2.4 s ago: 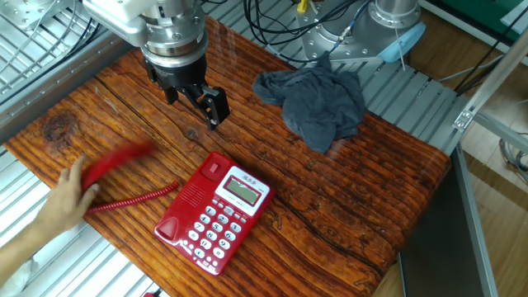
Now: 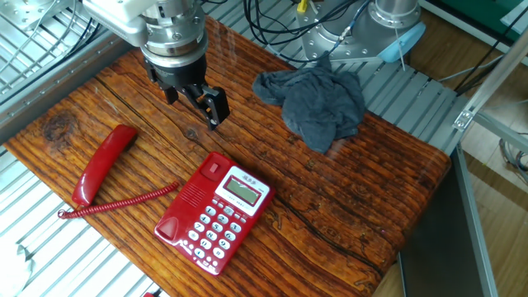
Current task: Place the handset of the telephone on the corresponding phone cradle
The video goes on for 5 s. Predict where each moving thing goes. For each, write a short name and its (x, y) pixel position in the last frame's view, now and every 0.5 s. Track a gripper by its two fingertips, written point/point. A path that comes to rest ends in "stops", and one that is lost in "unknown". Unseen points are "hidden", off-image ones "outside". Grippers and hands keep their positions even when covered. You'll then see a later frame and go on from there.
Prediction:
gripper: (211, 121)/(175, 98) (211, 121)/(175, 98) (211, 121)/(175, 98) (196, 109)/(196, 109) (201, 100)/(200, 100) (207, 106)/(207, 105) (207, 110)/(207, 110) (216, 102)/(215, 102) (216, 102)/(215, 101) (211, 99)/(211, 99) (208, 95)/(208, 95)

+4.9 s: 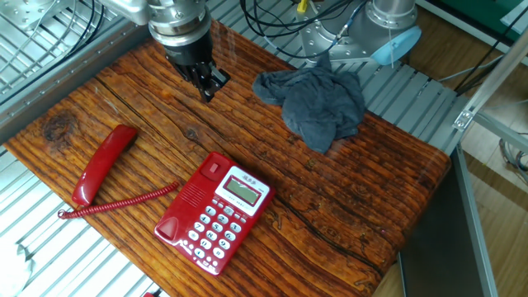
gripper: (209, 96)/(209, 96) (208, 94)/(208, 94) (208, 95)/(208, 95) (208, 94)/(208, 94) (209, 92)/(208, 92) (209, 91)/(209, 91) (212, 90)/(212, 90) (209, 86)/(208, 86) (205, 86)/(203, 85) (187, 89)/(184, 87) (178, 97)/(175, 96)

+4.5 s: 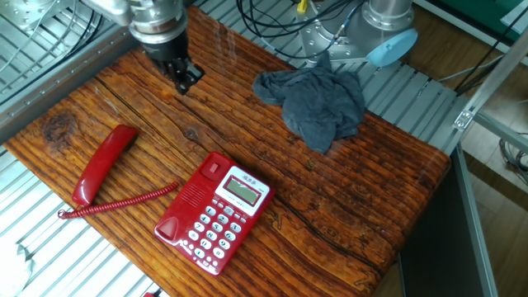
gripper: (187, 89)/(184, 87) (178, 97)/(175, 96) (178, 101)/(174, 99) (181, 97)/(177, 95) (185, 102)/(181, 100) (179, 106)/(174, 102) (163, 103)/(157, 99) (147, 112)/(138, 107) (139, 124)/(125, 118) (136, 130)/(117, 123) (130, 137)/(108, 132)

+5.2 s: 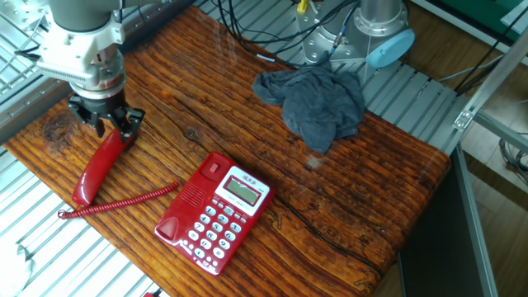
gripper: (127, 140)/(105, 135) (125, 147)/(100, 141) (129, 148)/(103, 142) (136, 145)/(111, 139) (134, 145)/(110, 138) (130, 144)/(106, 138) (121, 143)/(98, 137) (121, 148)/(99, 141) (121, 150)/(98, 142) (120, 154)/(98, 146) (118, 157)/(95, 148)

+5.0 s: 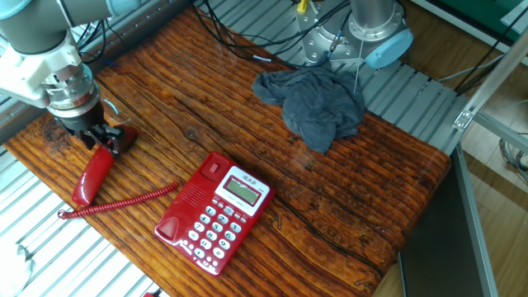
red telephone handset: (104, 163) (104, 163) (104, 163) (104, 162) (107, 158) (111, 155) (115, 156) (118, 159) (116, 160) (118, 165) (121, 170)
gripper: (118, 156)/(95, 148) (118, 159)/(95, 151) (117, 162)/(97, 155) (117, 163)/(100, 156) (118, 159)/(102, 152) (122, 156)/(108, 148) (127, 156)/(114, 146) (132, 161)/(119, 151) (130, 161)/(117, 151) (122, 163)/(108, 154) (125, 166)/(112, 157)

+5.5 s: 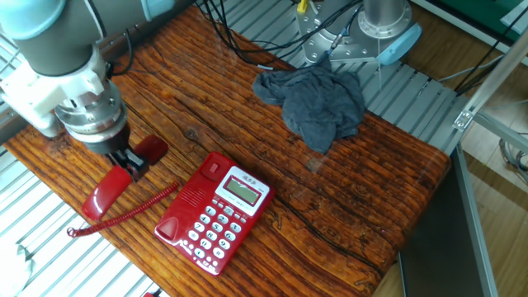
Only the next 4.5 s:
red telephone handset: (124, 176) (133, 184) (144, 194) (148, 197) (158, 196) (163, 197) (169, 200) (175, 197) (180, 195) (186, 195)
red coiled cord: (125, 214) (128, 217) (133, 220) (135, 221) (142, 221) (144, 222) stops
gripper: (135, 174)/(121, 164) (145, 185)/(132, 174) (156, 195)/(144, 183) (162, 197)/(150, 186) (170, 195)/(157, 185) (175, 196)/(162, 187) (181, 199)/(169, 190) (188, 196)/(176, 188) (191, 195)/(179, 186) (195, 195)/(183, 187)

